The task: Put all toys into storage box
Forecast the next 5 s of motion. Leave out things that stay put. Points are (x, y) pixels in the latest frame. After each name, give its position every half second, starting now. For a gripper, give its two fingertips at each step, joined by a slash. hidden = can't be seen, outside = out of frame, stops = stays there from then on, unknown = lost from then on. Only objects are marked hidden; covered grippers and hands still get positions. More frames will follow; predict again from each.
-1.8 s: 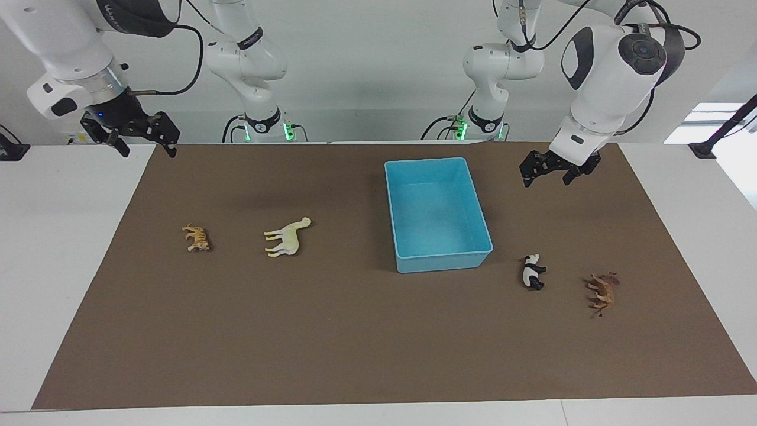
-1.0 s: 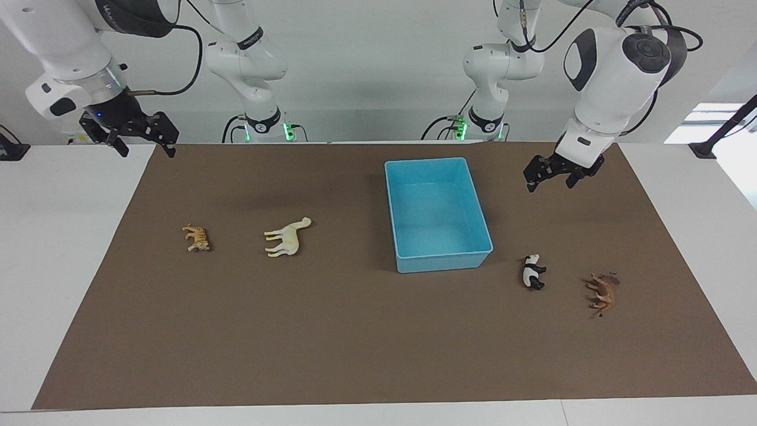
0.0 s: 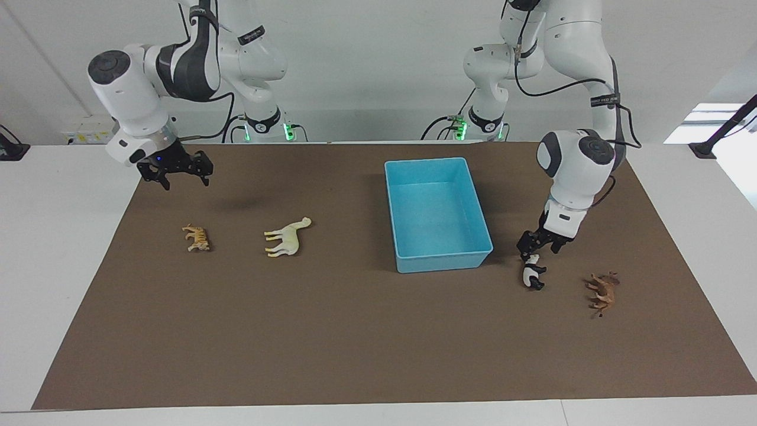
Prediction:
black and white panda toy: (533, 273) (533, 273) (533, 273) (537, 275) (531, 256) (489, 233) (425, 232) (408, 232) stops
small orange tiger toy: (198, 239) (198, 239) (198, 239) (198, 239) (198, 241) (195, 241) (204, 240) (267, 210) (393, 186) (430, 191) (431, 200)
robot's left gripper: (527, 259)/(554, 251) (515, 263)/(542, 256) (518, 265)/(540, 260) (525, 267)/(537, 264) (528, 248)/(539, 243) (452, 217)/(466, 210) (483, 222)/(508, 205) (588, 238)/(613, 225) (624, 251)/(628, 229) (624, 267)/(600, 242) (632, 282)/(603, 259)
robot's right gripper: (169, 187)/(205, 184) (171, 225)/(205, 216) (176, 244)/(210, 232) (183, 252)/(215, 240) (178, 250)/(209, 240) (186, 247)/(205, 241) (201, 243)/(212, 239) (295, 197)/(307, 195) (410, 178)/(421, 176) (418, 194)/(440, 193) (364, 191)/(399, 198)

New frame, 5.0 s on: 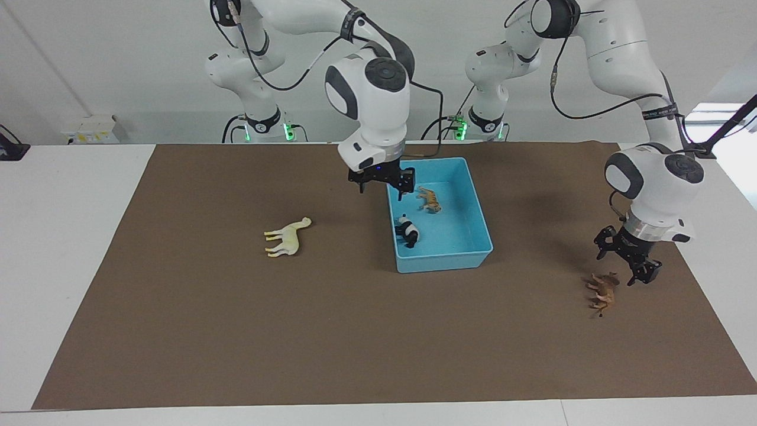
brown lion toy: (603, 292) (603, 292) (603, 292) (601, 289) (558, 265) (468, 226) (433, 235) stops
cream horse toy: (287, 238) (287, 238) (287, 238) (287, 239) (285, 243) (284, 242) (310, 214) (386, 181) (420, 183) (419, 199) (418, 200)
robot's left gripper: (632, 282)/(603, 259) (631, 288)/(603, 264) (622, 293)/(596, 269) (612, 288)/(601, 279) (597, 265)/(588, 253) (480, 226)/(477, 214) (461, 228)/(455, 204) (520, 222)/(522, 196) (533, 211)/(563, 198) (546, 206)/(583, 203) (542, 201)/(579, 200)
robot's right gripper: (364, 191)/(399, 198) (310, 223)/(346, 225) (289, 236)/(321, 233) (276, 243)/(308, 239) (272, 251)/(295, 246) (278, 251)/(294, 247) (305, 217)/(323, 215) (384, 181)/(401, 179) (419, 185)/(435, 182) (412, 184)/(445, 181) (318, 198)/(358, 196)

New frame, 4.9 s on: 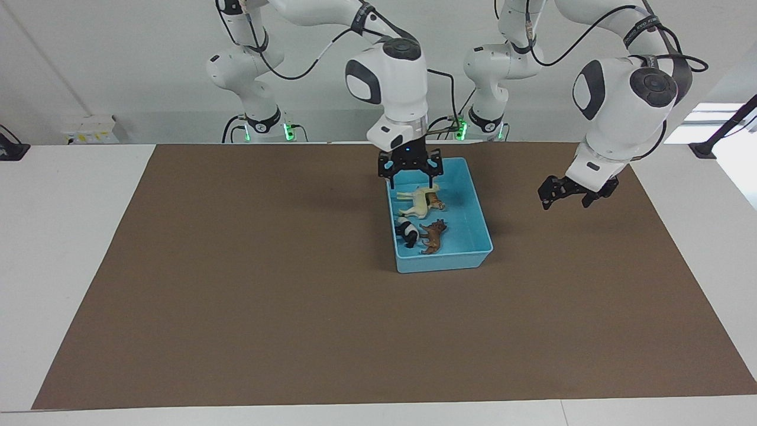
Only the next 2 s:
robot's left gripper: (543, 203)/(580, 202) (548, 190)/(587, 192) (549, 190)/(588, 192) (553, 185)/(592, 186) (555, 183)/(594, 184)
robot's right gripper: (334, 197)/(373, 196) (228, 184)/(270, 184) (157, 164)/(199, 166) (142, 150)/(184, 152) (135, 150)/(179, 151)

